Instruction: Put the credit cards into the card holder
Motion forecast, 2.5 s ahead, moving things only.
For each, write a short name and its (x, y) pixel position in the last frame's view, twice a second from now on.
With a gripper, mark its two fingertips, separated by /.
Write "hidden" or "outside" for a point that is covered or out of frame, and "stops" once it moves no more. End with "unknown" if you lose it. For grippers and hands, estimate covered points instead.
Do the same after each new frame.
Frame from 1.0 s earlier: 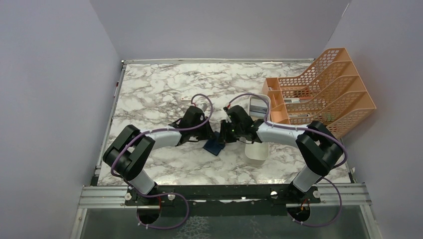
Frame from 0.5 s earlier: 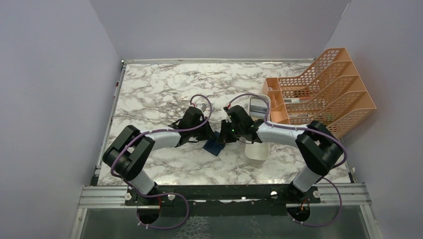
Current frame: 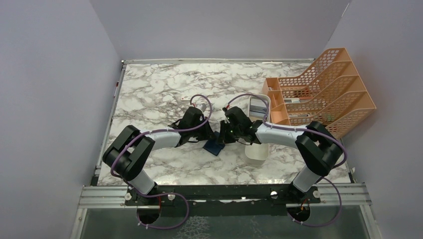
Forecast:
robot's left gripper: (215, 136)/(215, 136) (215, 136)/(215, 136) (216, 136)/(216, 136) (210, 123)/(214, 122) (189, 114)/(205, 118) unknown
robot's right gripper: (217, 142)/(218, 142) (217, 142)/(218, 142) (218, 143)/(218, 143) (218, 136)/(223, 134) (232, 126)/(248, 122) unknown

